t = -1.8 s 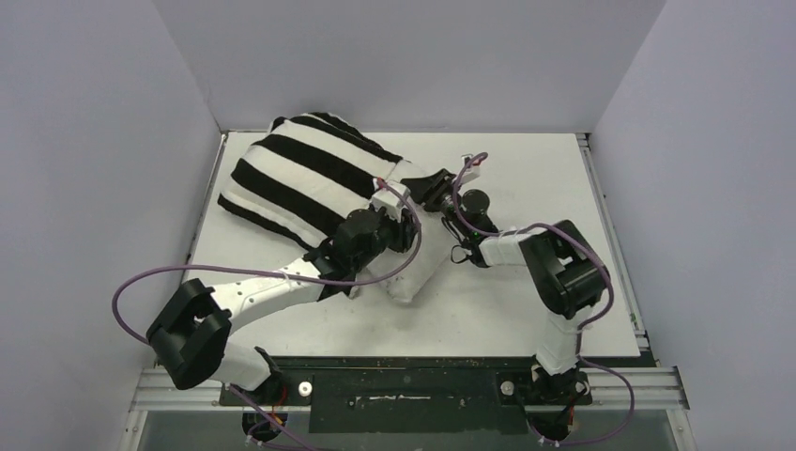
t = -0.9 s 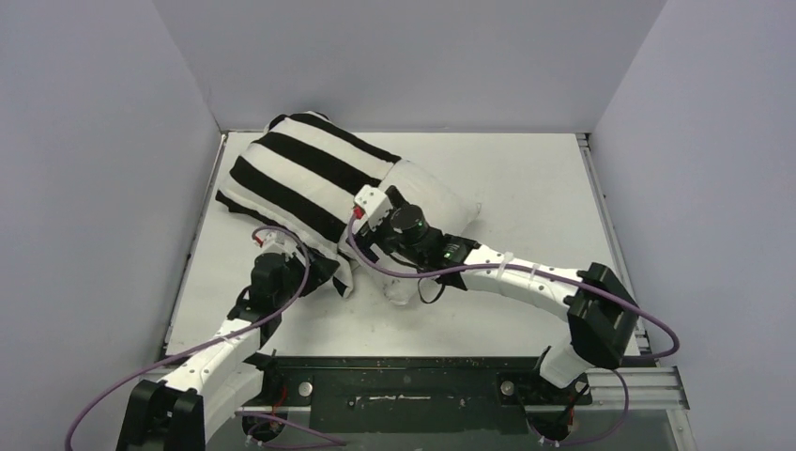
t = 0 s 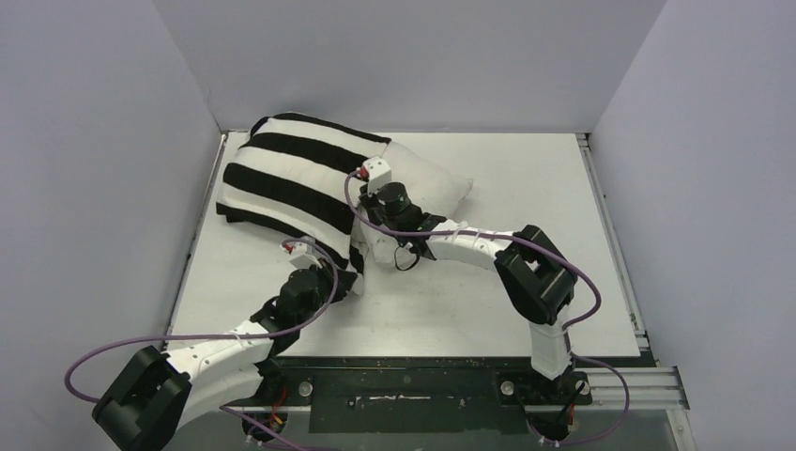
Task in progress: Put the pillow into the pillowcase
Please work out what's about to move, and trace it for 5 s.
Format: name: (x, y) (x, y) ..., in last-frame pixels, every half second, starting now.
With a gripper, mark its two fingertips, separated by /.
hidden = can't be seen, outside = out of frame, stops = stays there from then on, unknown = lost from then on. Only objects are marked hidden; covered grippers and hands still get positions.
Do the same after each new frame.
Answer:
white pillow: (341, 191) (329, 196) (335, 223) (345, 231) (346, 219) (348, 221) (358, 219) (350, 241) (345, 254) (346, 250) (346, 245)
black and white striped pillowcase: (300, 181) (285, 185) (289, 218) (304, 232) (308, 218) (313, 220) (335, 214) (330, 242) (326, 261) (326, 257) (323, 252)
robot's left gripper: (354, 274)/(356, 273) (358, 231)/(360, 231) (390, 161)/(392, 161) (381, 147)/(402, 151) (385, 203)/(409, 211) (395, 197)/(400, 199) (492, 206)/(495, 207) (465, 222)/(472, 225) (399, 178)/(424, 185) (328, 259)/(351, 257) (361, 178)/(380, 178)
robot's right gripper: (364, 202)/(367, 201) (360, 193)/(363, 192) (376, 178)/(381, 180) (468, 160)/(488, 174) (464, 222)/(485, 233) (459, 217)/(472, 227) (445, 210)/(446, 213) (452, 201)/(453, 208) (463, 194)/(480, 204) (434, 205)/(455, 204) (443, 229)/(457, 232)

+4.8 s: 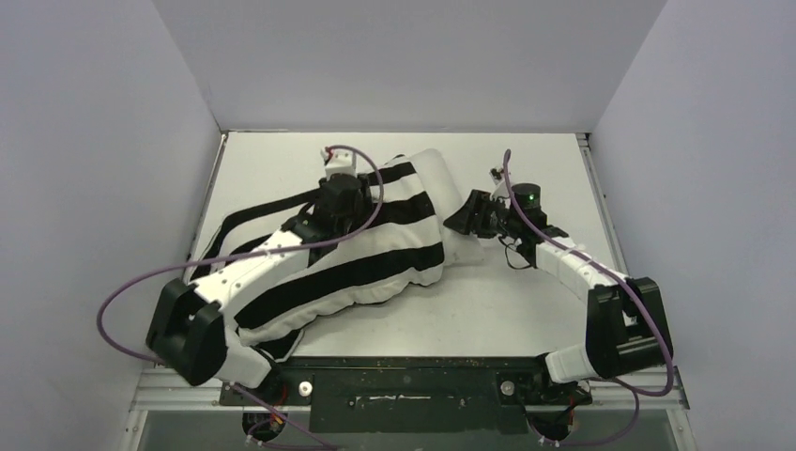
white pillow: (348, 245) (342, 243) (336, 241) (333, 240) (346, 231) (368, 212) (386, 196) (386, 195) (386, 192) (389, 186) (385, 182)
black and white striped pillowcase: (326, 253) (316, 250) (306, 247) (302, 245) (316, 230) (341, 203) (363, 179) (363, 179) (363, 177) (362, 170) (357, 165)
robot's left gripper: (349, 202)/(369, 201) (381, 163)/(397, 163) (384, 140)/(406, 142) (308, 213)/(346, 208) (319, 260)/(354, 251) (347, 185)/(382, 181) (293, 190)/(328, 180) (310, 249)/(335, 236) (326, 238)/(344, 222) (322, 207)/(339, 197) (343, 183)/(353, 184)
robot's right gripper: (445, 223)/(459, 225) (423, 235)/(437, 239) (428, 223)/(459, 223) (414, 204)/(448, 197) (432, 217)/(434, 217) (457, 228)/(461, 229) (449, 211)/(484, 207) (389, 261)/(419, 229) (416, 265)/(430, 246) (405, 235)/(408, 232) (437, 201)/(440, 201)

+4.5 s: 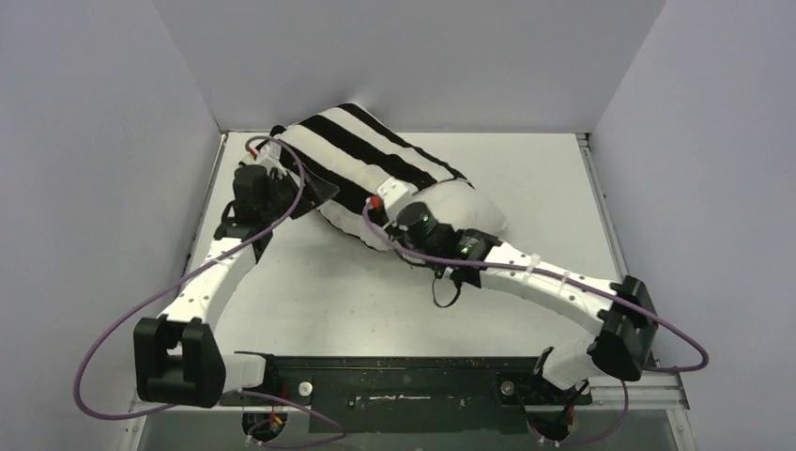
white pillow: (389, 186) (384, 182) (383, 181) (378, 188) (371, 198) (367, 207) (375, 216) (383, 226) (394, 213) (406, 192) (411, 191)
black and white striped pillowcase: (362, 169) (357, 164) (356, 163) (345, 168) (331, 173) (321, 181) (329, 198) (336, 216) (354, 189) (376, 146) (381, 140)
robot's left gripper: (319, 199)/(337, 189) (347, 190)/(356, 191) (362, 229)/(377, 231) (367, 204)/(370, 204) (377, 142)/(379, 143) (421, 194)/(422, 196) (410, 169)/(411, 170) (413, 169)/(415, 169) (465, 171)/(466, 171) (452, 159)/(464, 163) (379, 166)/(398, 173)
robot's right gripper: (403, 228)/(406, 225) (436, 201)/(439, 201) (431, 197)/(434, 198) (431, 196)/(434, 197) (433, 154)/(434, 155) (444, 171)/(445, 172) (473, 155)/(496, 170) (471, 218)/(494, 226) (437, 204)/(448, 212) (438, 210)/(456, 222) (435, 196)/(469, 193)

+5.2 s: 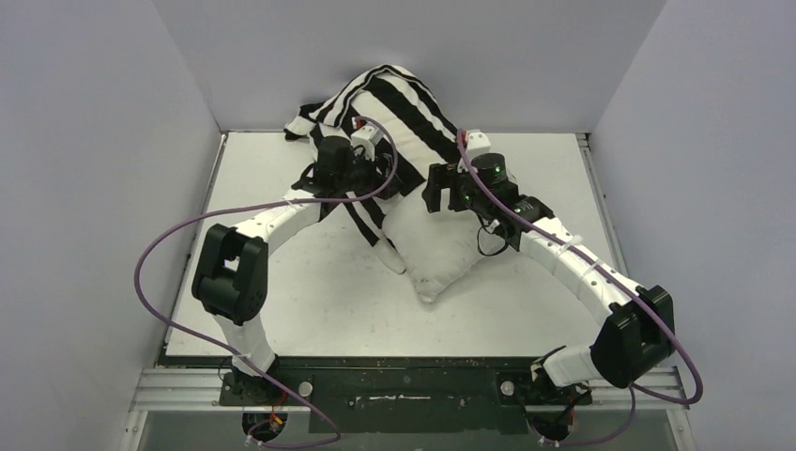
white pillow: (412, 194) (412, 194) (412, 194) (375, 196) (373, 206) (375, 205) (371, 190) (357, 180) (347, 194) (349, 205) (376, 212)
black and white striped pillowcase: (381, 145) (381, 145) (381, 145) (344, 171) (330, 183) (330, 181) (328, 166) (319, 155) (304, 171) (305, 184) (340, 192)
robot's left gripper: (384, 179)/(404, 185) (393, 184)/(414, 195) (411, 187)/(413, 189) (422, 218)/(424, 219) (381, 189)/(383, 189) (383, 191)/(384, 192) (378, 190)/(379, 190) (369, 207)/(371, 206) (367, 177)/(369, 177) (418, 185)/(419, 184) (283, 152)/(306, 144)
robot's right gripper: (424, 194)/(461, 186) (435, 204)/(440, 202) (434, 200)/(436, 200) (418, 187)/(421, 187) (430, 188)/(456, 186) (388, 251)/(409, 216) (379, 215)/(382, 212) (364, 200)/(367, 199) (359, 206)/(361, 205) (394, 222)/(397, 220) (394, 236)/(397, 233)

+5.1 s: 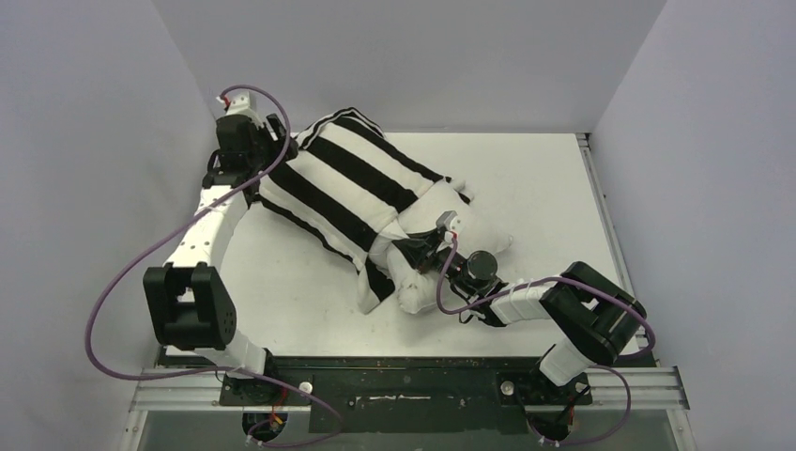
white pillow: (384, 214) (384, 214) (384, 214) (384, 217) (384, 211) (380, 207) (379, 206) (378, 203) (365, 196) (348, 197) (350, 207)
black and white striped pillowcase: (351, 194) (351, 194) (348, 192) (348, 197) (345, 191) (339, 183) (338, 183) (334, 180) (319, 174) (303, 180) (299, 190)
robot's left gripper: (273, 152)/(297, 144) (295, 140)/(312, 136) (295, 91)/(298, 91) (278, 50)/(281, 49) (335, 160)/(350, 159) (360, 243)/(376, 246) (358, 242)/(364, 243) (356, 231)/(358, 231) (352, 231)/(354, 231) (368, 239)/(370, 239) (375, 235)/(389, 237)
robot's right gripper: (393, 238)/(396, 235) (393, 240)/(396, 236) (391, 242)/(394, 239) (392, 248)/(395, 245) (398, 236)/(401, 233) (393, 228)/(396, 225) (388, 229)/(396, 222) (373, 232)/(395, 206) (362, 203)/(365, 201) (355, 188)/(359, 188) (365, 208)/(391, 196)

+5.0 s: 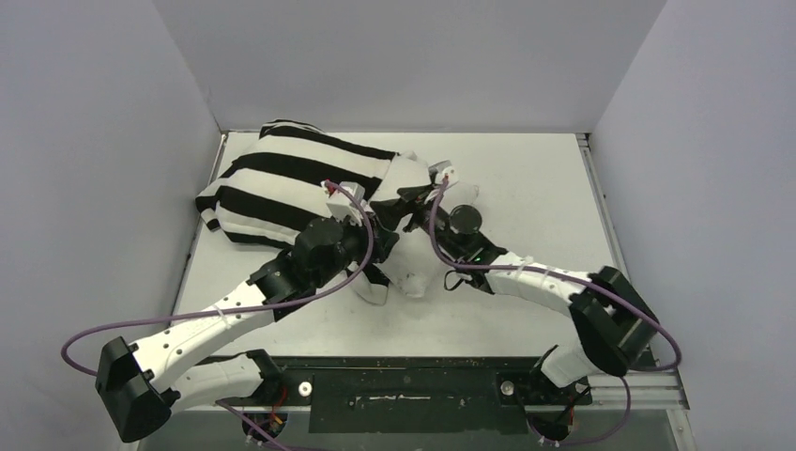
white pillow: (351, 208) (350, 207) (349, 207) (345, 206) (338, 192) (345, 202) (344, 202) (339, 182) (335, 170) (332, 165) (330, 161)
black and white striped pillowcase: (298, 191) (297, 193) (296, 193) (296, 181) (302, 149) (305, 156) (308, 157) (301, 153) (293, 155) (285, 160) (280, 163)
robot's left gripper: (379, 229)/(394, 232) (366, 166)/(385, 168) (372, 158)/(382, 159) (388, 147)/(390, 147) (391, 164)/(393, 163) (369, 154)/(396, 167) (392, 215)/(413, 248) (396, 200)/(398, 203) (371, 130)/(375, 132) stops
robot's right gripper: (372, 203)/(398, 190) (424, 165)/(448, 156) (406, 178)/(419, 174) (383, 170)/(385, 170) (375, 166)/(378, 167) (424, 175)/(446, 183) (482, 167)/(509, 179) (484, 192)/(504, 201) (427, 196)/(434, 200) (371, 191)/(375, 195) (348, 177)/(356, 186)

